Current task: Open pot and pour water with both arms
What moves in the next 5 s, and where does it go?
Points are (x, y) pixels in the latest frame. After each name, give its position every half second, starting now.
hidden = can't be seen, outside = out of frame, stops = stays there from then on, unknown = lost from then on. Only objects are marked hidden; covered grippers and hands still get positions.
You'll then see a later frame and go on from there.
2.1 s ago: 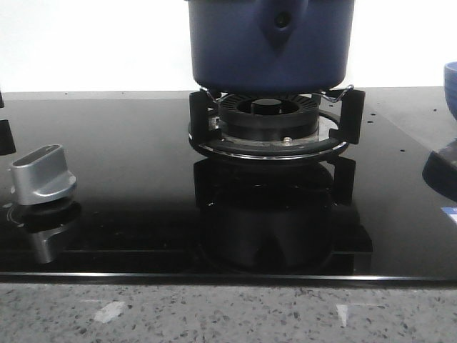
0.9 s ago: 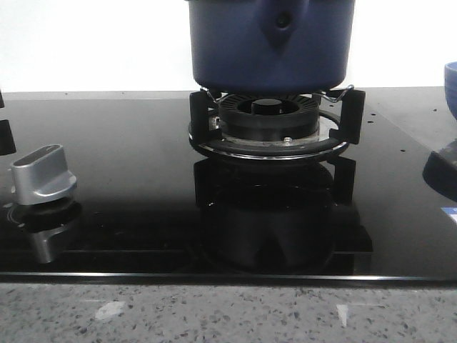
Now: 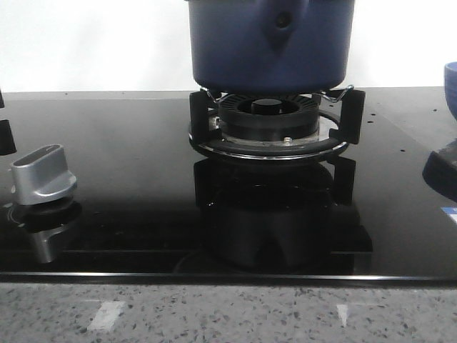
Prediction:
blue bowl: (451, 91) (451, 91) (451, 91) (449, 55) hidden hidden hidden hidden hidden hidden hidden

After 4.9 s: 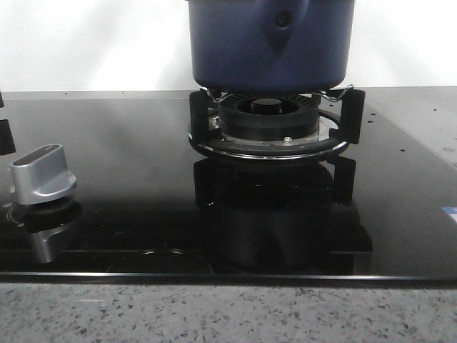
blue bowl: hidden hidden hidden hidden hidden (453, 31) (450, 90) stops

